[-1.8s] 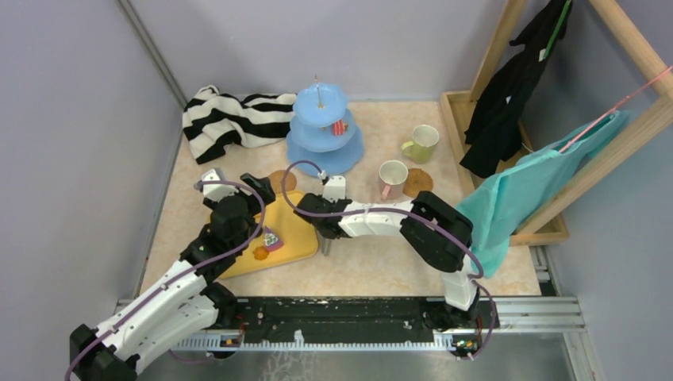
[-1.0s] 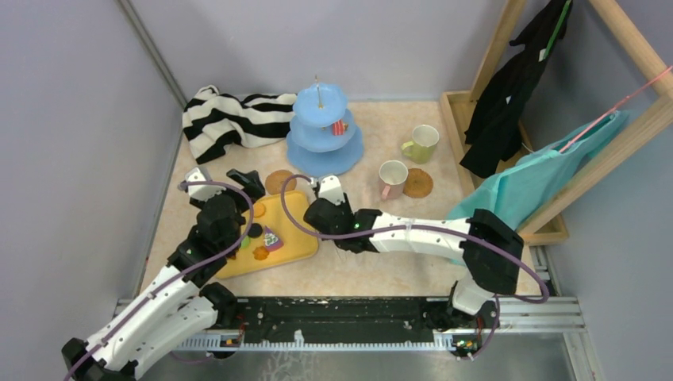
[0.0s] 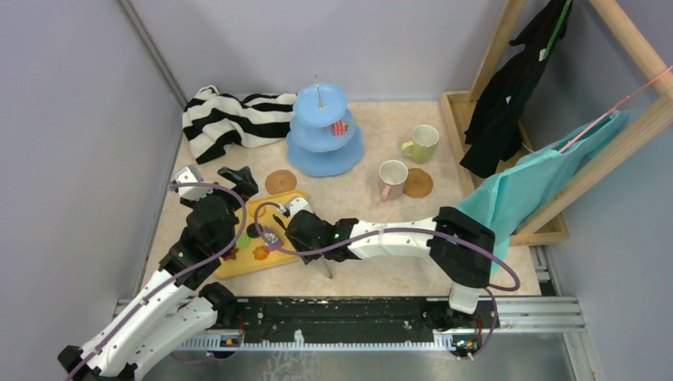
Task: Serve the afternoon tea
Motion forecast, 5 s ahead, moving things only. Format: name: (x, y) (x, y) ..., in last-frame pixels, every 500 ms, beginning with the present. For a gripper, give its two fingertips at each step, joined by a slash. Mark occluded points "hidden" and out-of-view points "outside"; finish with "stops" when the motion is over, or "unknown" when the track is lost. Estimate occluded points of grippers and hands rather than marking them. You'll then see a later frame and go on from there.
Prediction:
metal tongs with black tips: (305, 246) (301, 242) (297, 237) (294, 234) (293, 233) (292, 233) (301, 235) (310, 238) (317, 243) (317, 253) (316, 262)
robot's left gripper: (220, 184)/(245, 167) (216, 185)/(241, 167) (215, 185)/(240, 167) (214, 185)/(239, 167) (215, 186)/(239, 168) (216, 188)/(240, 170) (215, 189)/(238, 170) (212, 188)/(237, 169) (207, 184)/(232, 165) stops
robot's right gripper: (302, 251)/(313, 242) (290, 233)/(301, 225) (289, 232)/(307, 219) (294, 239)/(311, 226) (296, 239)/(309, 229) (294, 237)/(306, 226) (300, 235)/(308, 229) (306, 234)/(314, 227) (314, 257)/(323, 248) (309, 267)/(319, 258) (310, 272)/(320, 261)

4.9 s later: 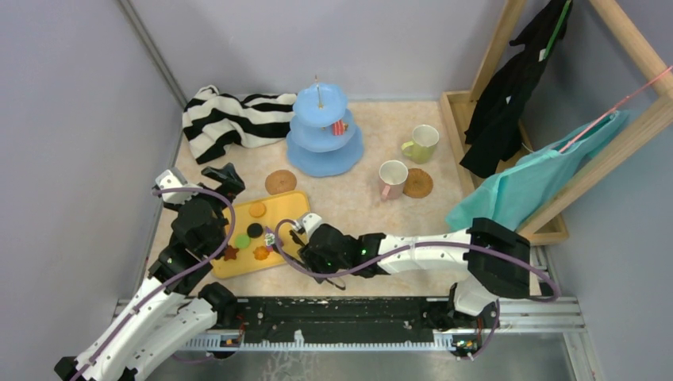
metal tongs with black tips: (317, 262) (311, 261) (309, 262) (309, 266) (307, 270) (306, 269) (303, 269) (300, 269) (302, 269) (303, 266) (301, 261)

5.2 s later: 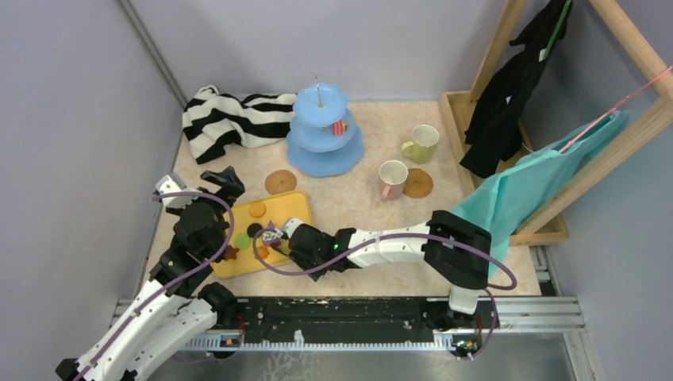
metal tongs with black tips: (300, 259) (298, 256) (297, 254) (297, 254) (299, 251) (324, 212) (330, 183) (323, 166) (320, 159) stops
purple cake slice: (271, 234) (269, 233) (267, 233) (266, 233) (268, 228) (299, 182) (310, 150) (306, 136) stops
robot's right gripper: (310, 271)/(317, 261) (303, 268)/(311, 259) (300, 265)/(306, 259) (302, 263)/(304, 260) (304, 258)/(306, 255) (326, 215)/(329, 214) (326, 186)/(329, 185) (323, 171)/(326, 171) (319, 166)/(322, 165) stops

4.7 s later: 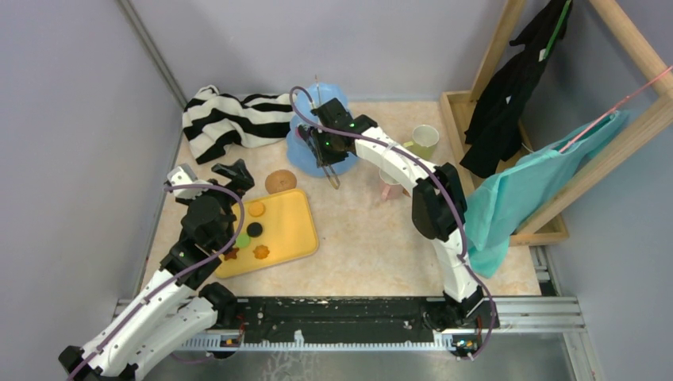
metal tongs with black tips: (321, 159) (321, 160) (322, 160) (322, 160) (323, 159) (324, 158) (326, 158) (328, 167) (314, 204) (303, 234) (298, 239)
robot's left gripper: (216, 178)/(240, 160) (216, 178)/(240, 160) (216, 178)/(240, 160) (216, 178)/(241, 160) (216, 178)/(241, 160) (216, 178)/(241, 160) (216, 178)/(242, 160) (216, 176)/(242, 158) (200, 179)/(228, 161) (190, 166)/(224, 152) (187, 138)/(227, 131)
robot's right gripper: (320, 165)/(325, 164) (320, 165)/(327, 164) (320, 168)/(328, 166) (320, 167)/(329, 165) (322, 166)/(330, 163) (322, 166)/(332, 164) (324, 168)/(334, 166) (329, 170)/(340, 167) (314, 215)/(323, 209) (303, 245)/(311, 238) (297, 251)/(304, 244)

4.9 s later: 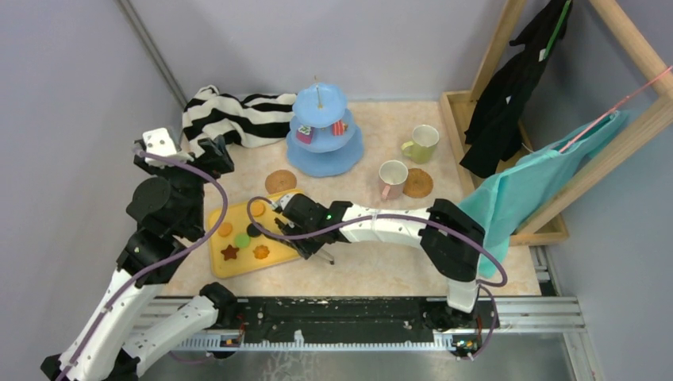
metal tongs with black tips: (299, 239) (294, 239) (290, 239) (286, 240) (282, 242) (282, 242) (285, 241) (295, 233) (312, 209) (315, 188) (314, 179)
black round cookie: (254, 229) (254, 229) (254, 229) (254, 229) (254, 228) (254, 228) (257, 226) (267, 213) (288, 185) (295, 163) (295, 155)
robot's left gripper: (182, 144)/(221, 135) (204, 122)/(244, 122) (204, 119)/(237, 111) (198, 132)/(225, 117) (200, 135)/(226, 119) (202, 137)/(227, 121) (201, 140)/(225, 124) (201, 144)/(225, 127) (204, 147)/(227, 130) stops
robot's right gripper: (301, 253)/(308, 245) (293, 253)/(301, 245) (293, 252)/(301, 245) (288, 253)/(295, 245) (285, 253)/(292, 245) (284, 251)/(290, 245) (290, 251)/(295, 245) (296, 245)/(301, 240) (314, 216)/(320, 212) (317, 194)/(323, 191) (313, 185)/(320, 183)

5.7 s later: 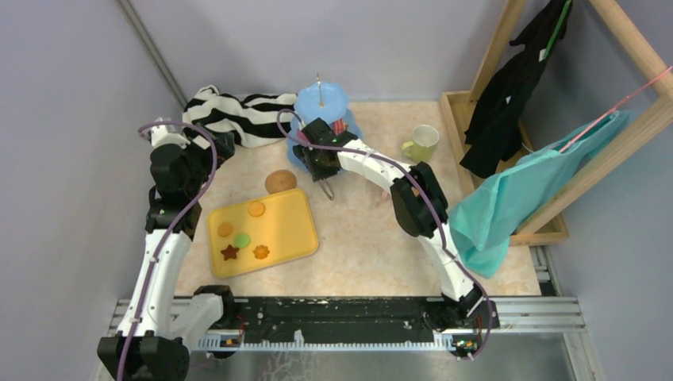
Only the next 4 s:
metal tongs with black tips: (316, 174) (317, 175) (317, 175) (317, 176) (318, 176) (319, 176) (320, 180) (311, 198) (297, 221)
robot's right gripper: (316, 180)/(322, 178) (317, 181)/(323, 179) (316, 181)/(323, 179) (316, 182)/(324, 180) (316, 182)/(325, 180) (317, 184)/(327, 181) (321, 183)/(330, 180) (308, 210)/(316, 206) (291, 237)/(299, 230)

